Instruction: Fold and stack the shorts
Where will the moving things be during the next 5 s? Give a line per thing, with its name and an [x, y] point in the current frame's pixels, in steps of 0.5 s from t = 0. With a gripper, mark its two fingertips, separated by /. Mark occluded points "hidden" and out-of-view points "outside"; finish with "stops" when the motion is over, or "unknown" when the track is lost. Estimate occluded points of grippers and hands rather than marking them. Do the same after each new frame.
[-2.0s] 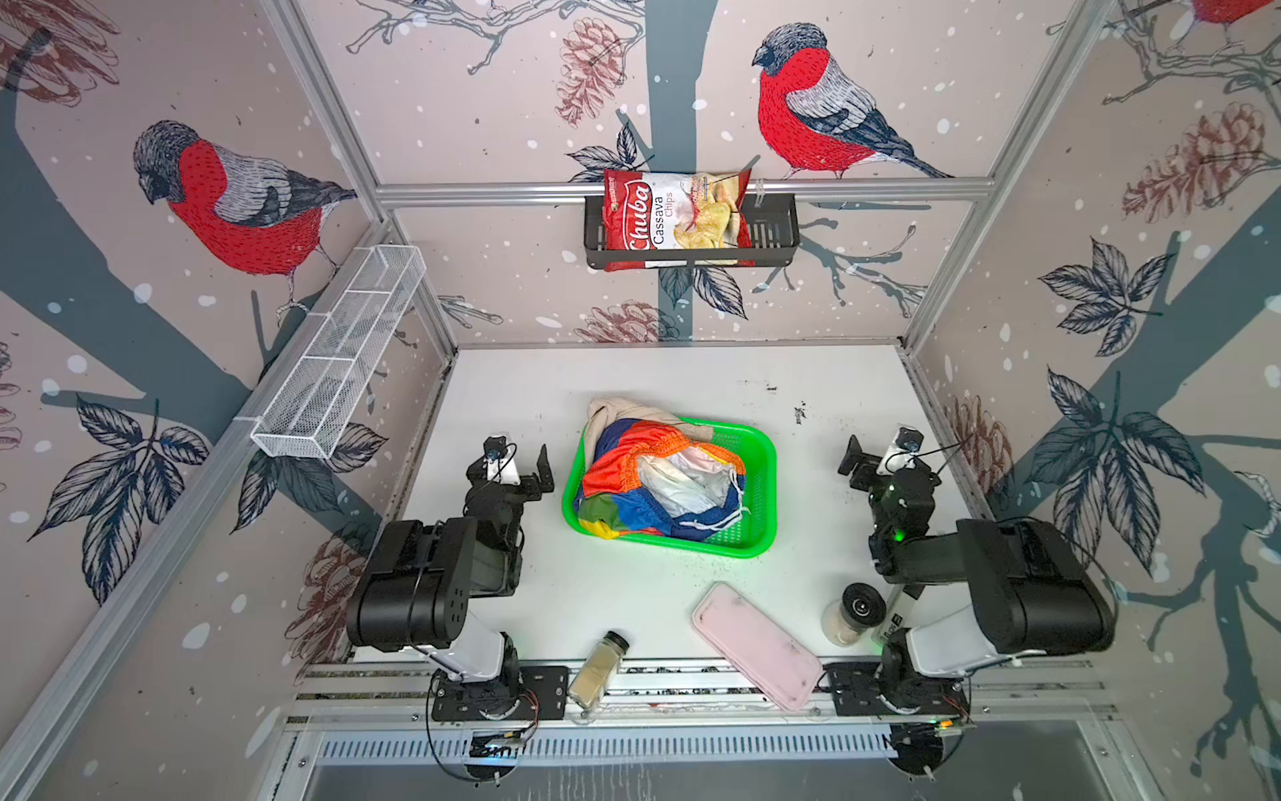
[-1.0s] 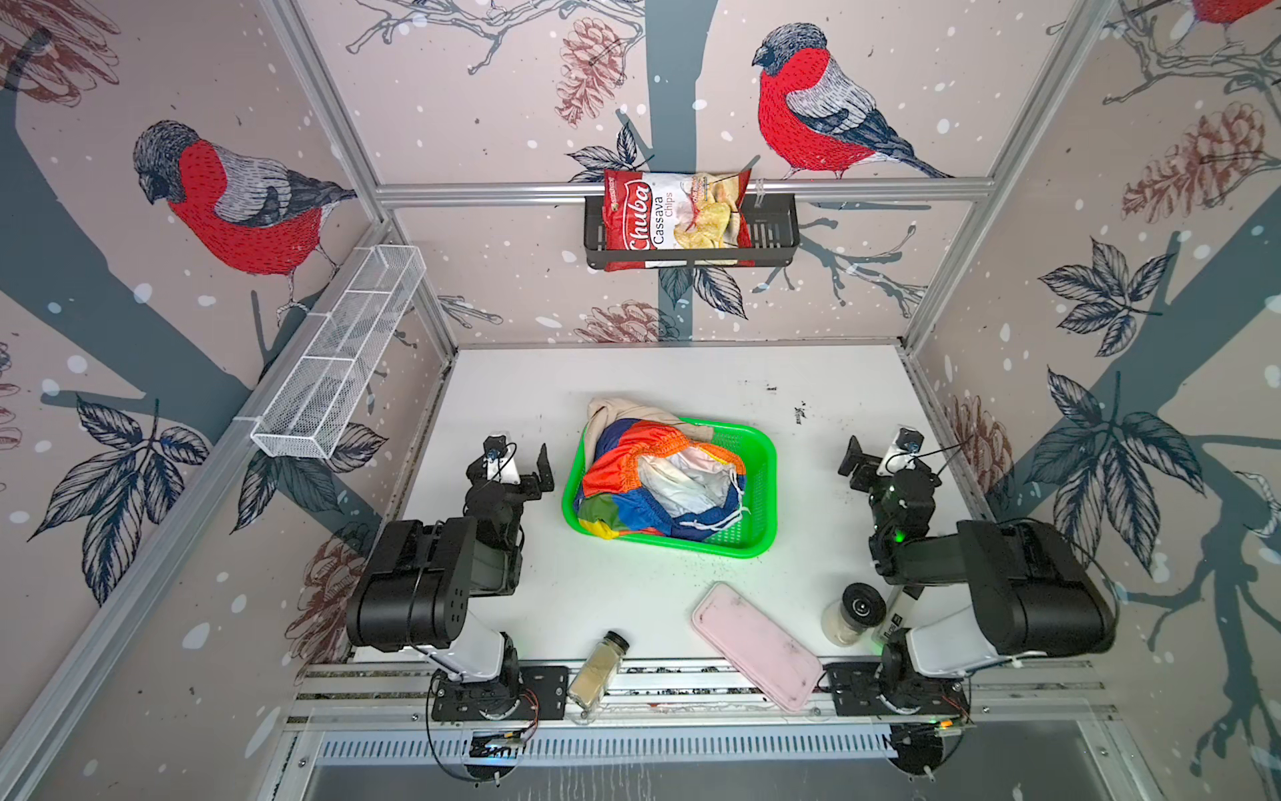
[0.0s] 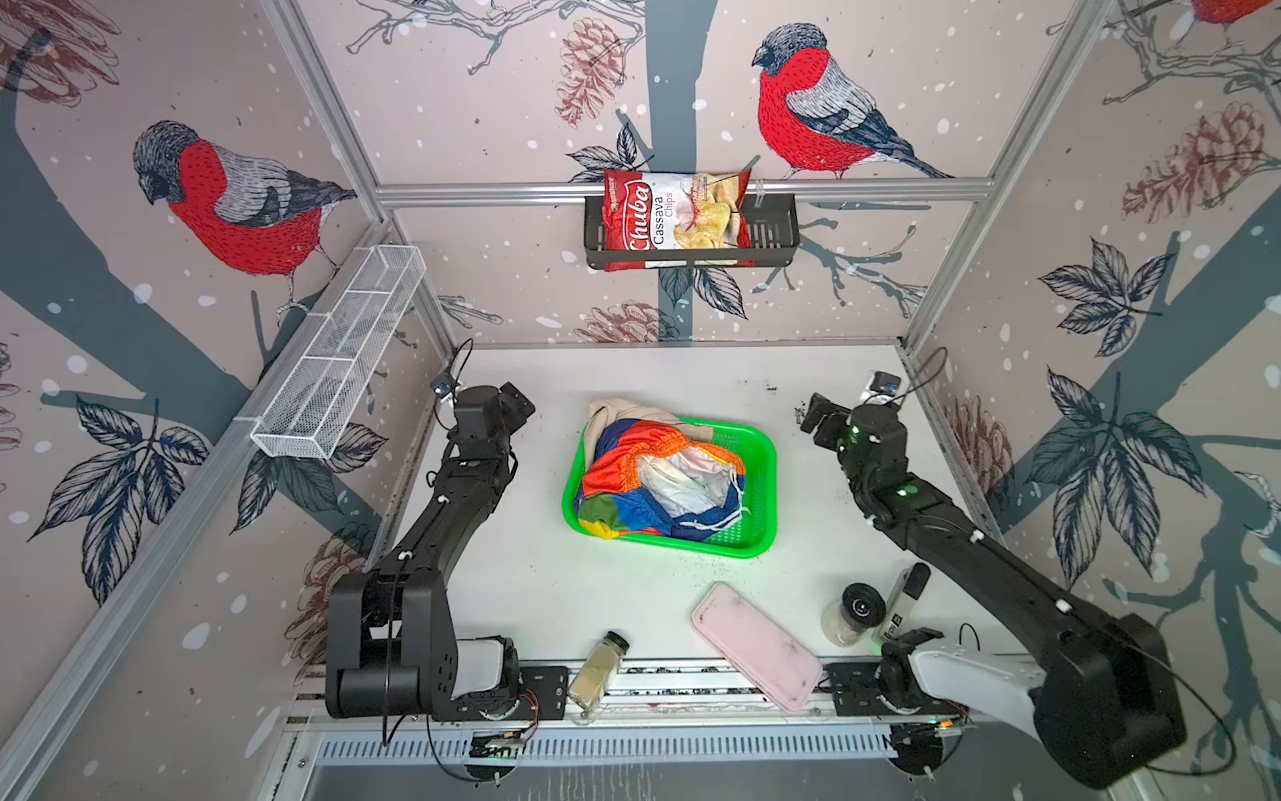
green plastic basket: [670, 487] [670, 487] [701, 471] [801, 436] [856, 410] [869, 397] stops
rainbow striped shorts: [663, 481] [663, 481] [693, 463] [790, 424] [845, 398] [859, 387] [859, 382] [859, 378] [858, 378] [864, 369] [893, 340]
beige shorts: [647, 445] [647, 445] [679, 429] [797, 400] [862, 379] [875, 372] [872, 372] [871, 372] [871, 372] [869, 376] [863, 388]
robot's left gripper: [474, 418]/[511, 387] [550, 444]/[565, 431] [607, 434]/[613, 430] [635, 395]/[653, 380] [625, 400]/[645, 387] [623, 404]/[645, 389] [615, 400]/[639, 384] [613, 397]/[638, 382] [617, 398]/[644, 385] [625, 389]/[650, 379] [679, 366]/[712, 365]
robot's right gripper: [815, 396]/[863, 413] [755, 453]/[775, 459] [789, 454]/[791, 455] [900, 452]/[902, 457] [922, 458]/[923, 463] [935, 443]/[935, 448] [943, 406]/[951, 447] [881, 326]/[915, 348] [830, 338]/[858, 351] [848, 304]/[850, 304] [950, 228]/[952, 229]

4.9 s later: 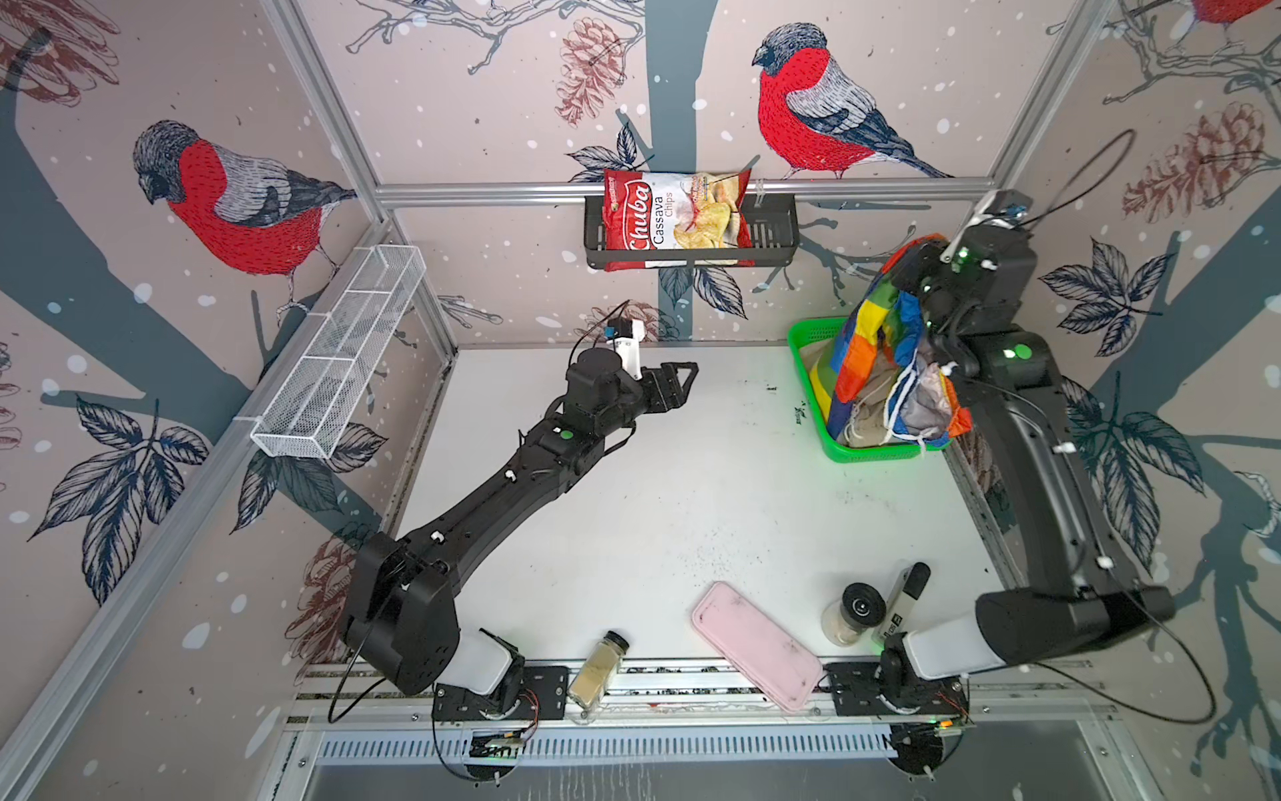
rainbow striped shorts: [895, 348] [887, 304] [843, 330] [825, 334] [763, 326] [724, 378] [649, 411] [596, 425] [615, 404] [658, 386] [648, 396]
robot's left gripper: [665, 371]/[695, 366] [744, 367]/[778, 390] [797, 403]/[836, 438] [799, 390]/[844, 417] [787, 388]/[838, 414] [713, 355]/[717, 356] [648, 313]/[650, 313] [606, 278]/[609, 278] [637, 255]/[640, 255] [671, 248]/[673, 248] [659, 249]/[661, 249]
robot's right gripper: [928, 243]/[930, 244] [964, 176]/[966, 177] [891, 197]/[892, 197] [847, 209]/[849, 210] [741, 198]/[743, 198] [708, 235]/[740, 237] [812, 343]/[853, 352] [788, 425]/[823, 433] [731, 403]/[758, 410] [762, 393]/[783, 401] [785, 395]/[796, 408]

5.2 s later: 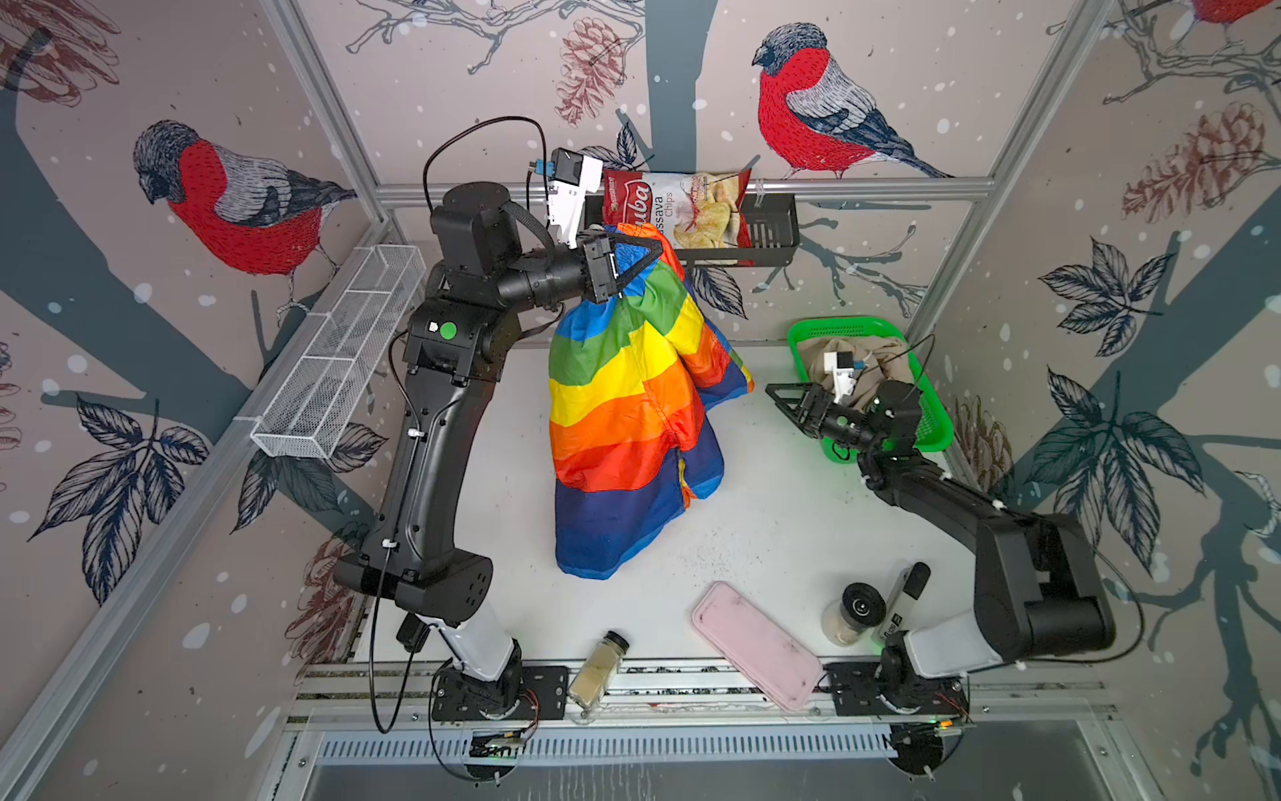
rainbow striped shorts: [638, 403] [638, 391] [636, 392] [633, 390] [631, 383] [627, 388] [615, 390] [618, 380] [608, 390] [616, 383] [620, 384]
robot's left gripper: [658, 245]/[660, 246] [650, 244]/[652, 244] [644, 241]/[646, 241] [638, 239]/[640, 239] [627, 235]/[628, 235] [624, 231]/[625, 231] [617, 230]/[618, 230] stops
robot's right gripper: [768, 389]/[776, 402] [755, 370]/[759, 384] [746, 373]/[750, 390] [737, 359]/[734, 371] [756, 371]/[756, 373] [737, 361]/[747, 377] [720, 361]/[720, 378] [723, 364]/[723, 364] [727, 343]/[739, 349] [686, 389]/[725, 370] [692, 357]/[728, 332]

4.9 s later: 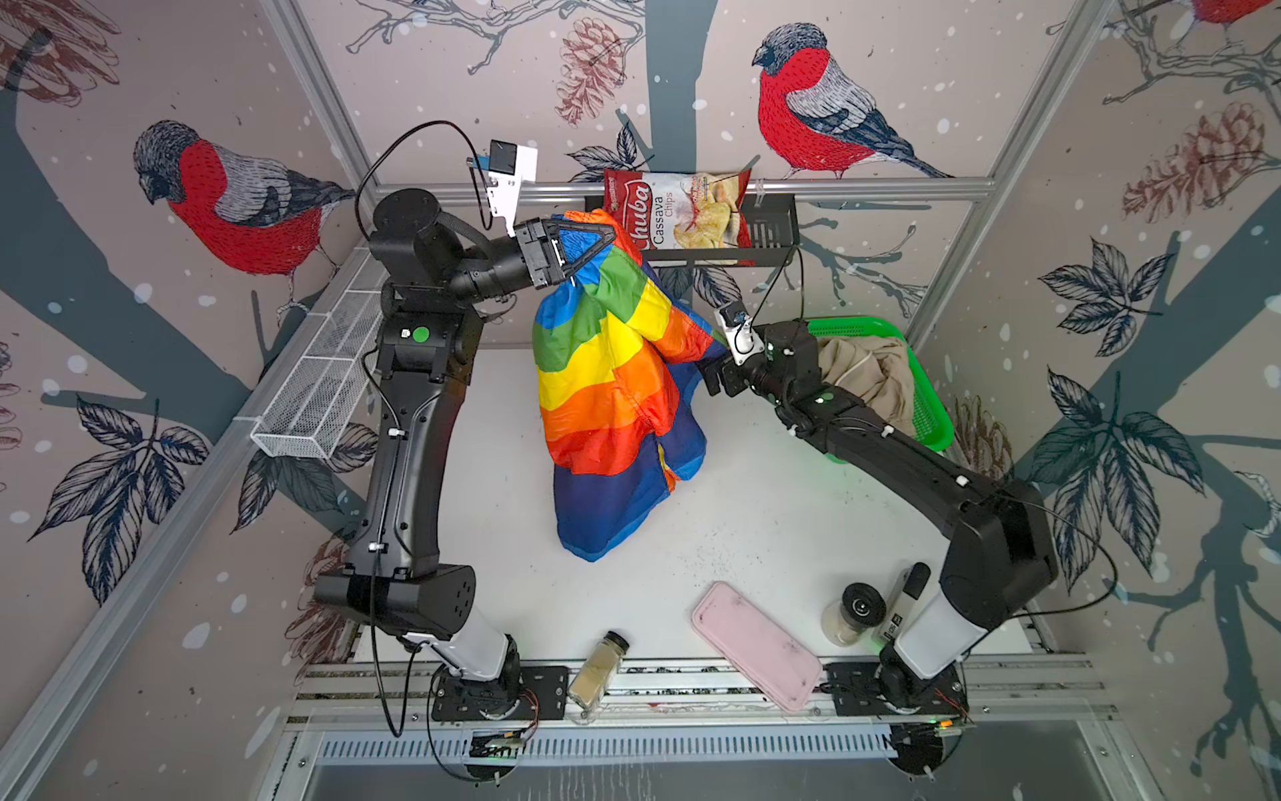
rainbow striped shorts: [617, 386] [633, 374] [683, 316] [677, 413] [673, 455] [681, 477] [679, 477] [679, 471] [681, 456] [682, 441] [657, 381]
robot's left gripper: [611, 230]/[611, 230] [608, 232]/[609, 232] [607, 255]/[608, 255] [611, 451]/[613, 450] [564, 489]/[591, 469] [527, 426]/[560, 404] [536, 412]/[563, 392] [557, 407]/[559, 405] [548, 358]/[549, 357] [550, 338]/[552, 337] [552, 262]/[553, 261]
robot's right gripper: [694, 358]/[736, 332] [750, 322]/[751, 322] [839, 281]/[839, 281] [801, 456]/[802, 456] [783, 456]/[823, 467] [814, 389]/[862, 404] [732, 356]/[771, 363] [707, 385]/[708, 385] [743, 347]/[744, 347] [766, 352]/[767, 352] [775, 330]/[777, 330]

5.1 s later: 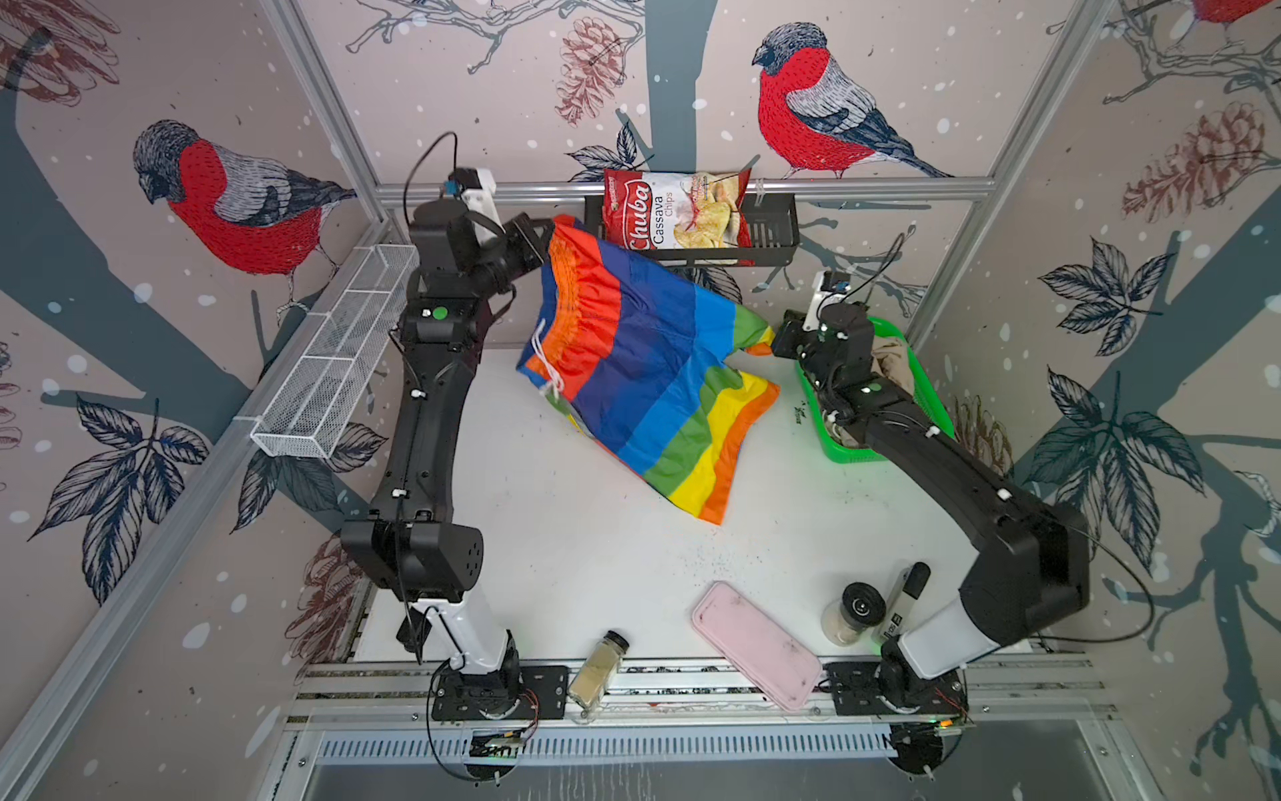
rainbow striped shorts: [650, 366] [599, 384] [624, 446] [647, 435] [664, 407] [660, 411] [644, 412] [655, 384] [647, 407] [640, 397] [639, 394]
robot's left gripper: [551, 225]/[552, 224] [581, 292]/[582, 292] [616, 324]/[616, 324] [628, 270]/[629, 270] [634, 179]/[634, 179] [638, 207]/[638, 208] [635, 202]/[635, 203] [629, 193]/[629, 194] [624, 191]/[624, 191] stops
robot's right gripper: [785, 313]/[787, 314] [793, 366]/[811, 369] [713, 378]/[749, 379] [652, 453]/[683, 439] [764, 397]/[799, 397] [761, 409]/[770, 411] [741, 450]/[744, 450] [743, 441]/[749, 446] [735, 402]/[735, 411] [731, 437]/[729, 447] [741, 448]/[740, 455]

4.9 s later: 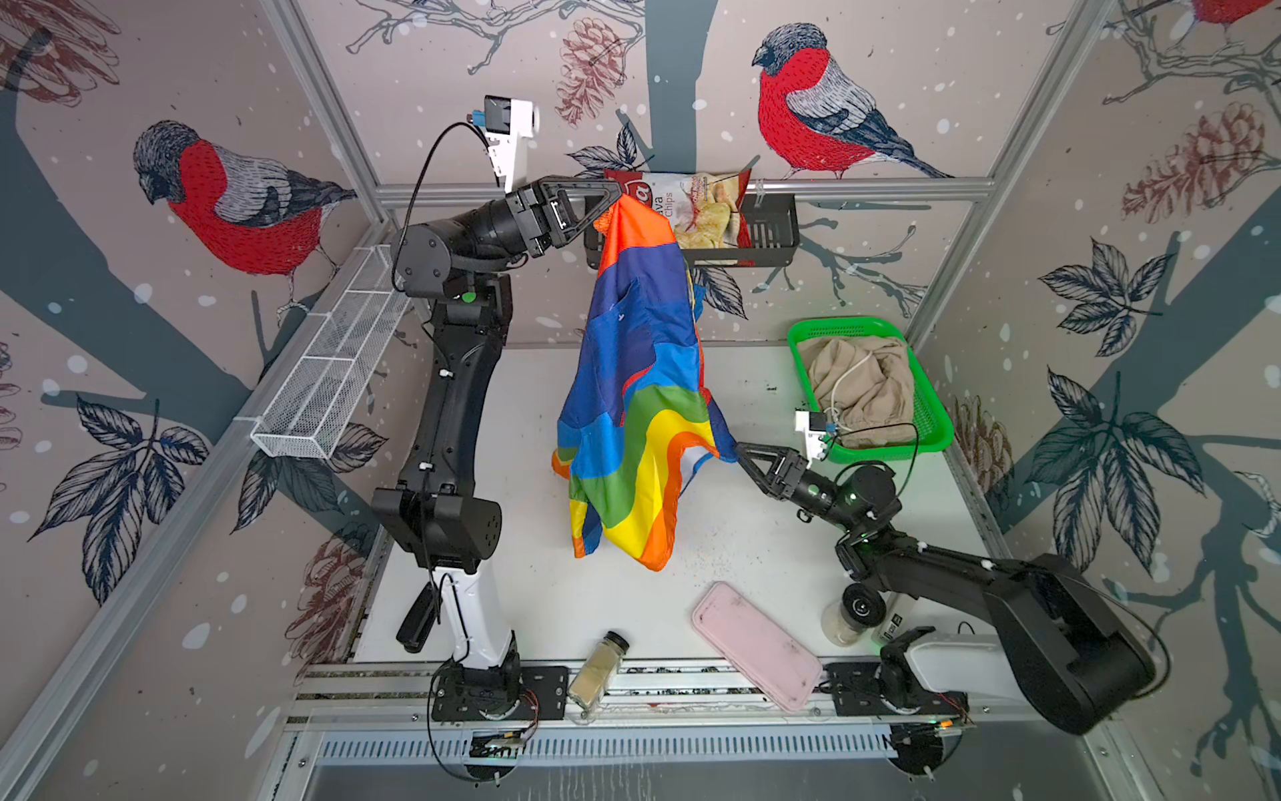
rainbow striped shorts: [638, 392] [640, 398] [648, 400] [670, 374] [796, 383] [800, 417] [806, 428] [811, 429] [816, 429] [758, 395] [693, 356]
robot's left gripper: [617, 186]/[617, 187] [616, 185]/[616, 186] [616, 186]/[616, 186] [590, 193]/[590, 193] [574, 186]/[574, 186] [652, 335]/[663, 333] [717, 352]/[740, 344] [731, 378]/[759, 364] [767, 372]/[776, 364] [694, 308]/[694, 307] [647, 234]/[648, 234]
robot's right gripper: [737, 446]/[736, 454] [733, 454]/[735, 458] [712, 417]/[711, 418] [803, 333]/[803, 333] [887, 256]/[887, 257] [818, 363]/[818, 363] [858, 422]/[858, 423] [865, 444]/[865, 444] [871, 460]/[871, 460] [861, 416]/[862, 416] [834, 303]/[835, 304]

